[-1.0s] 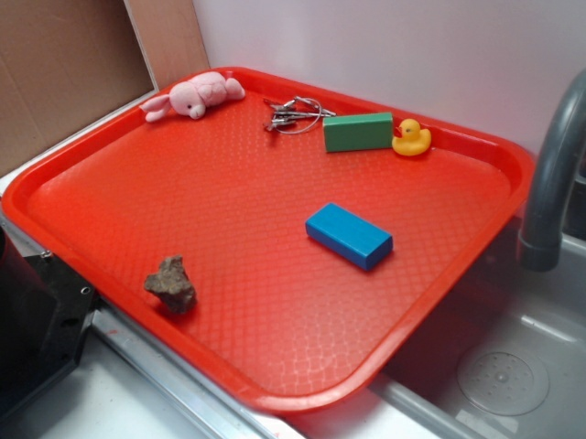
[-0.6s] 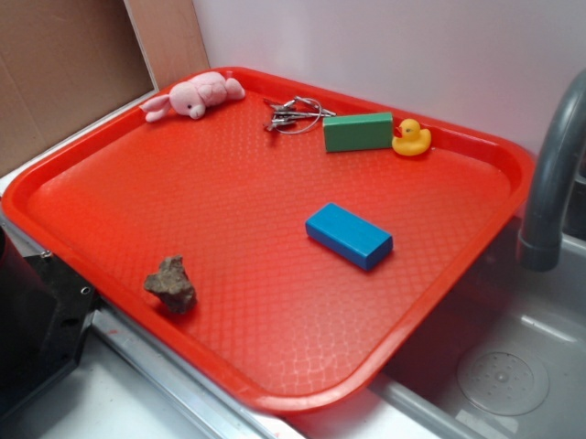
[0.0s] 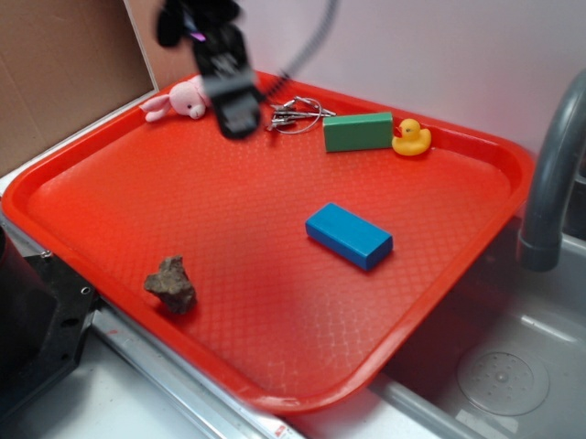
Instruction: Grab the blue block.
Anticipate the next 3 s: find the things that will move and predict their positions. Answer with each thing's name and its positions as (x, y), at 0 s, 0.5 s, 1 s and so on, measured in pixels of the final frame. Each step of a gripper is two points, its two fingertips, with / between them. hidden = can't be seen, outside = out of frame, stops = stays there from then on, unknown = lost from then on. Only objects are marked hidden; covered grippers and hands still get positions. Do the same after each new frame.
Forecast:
blue block: (349, 236) (349, 236) (349, 236) (360, 231) (326, 203) (240, 134) (92, 41)
black robot gripper: (240, 133)/(233, 73) (278, 210)/(300, 148) (302, 262)/(332, 204) (324, 267)/(350, 211) (289, 238)/(312, 186) (200, 170)/(225, 119) outside

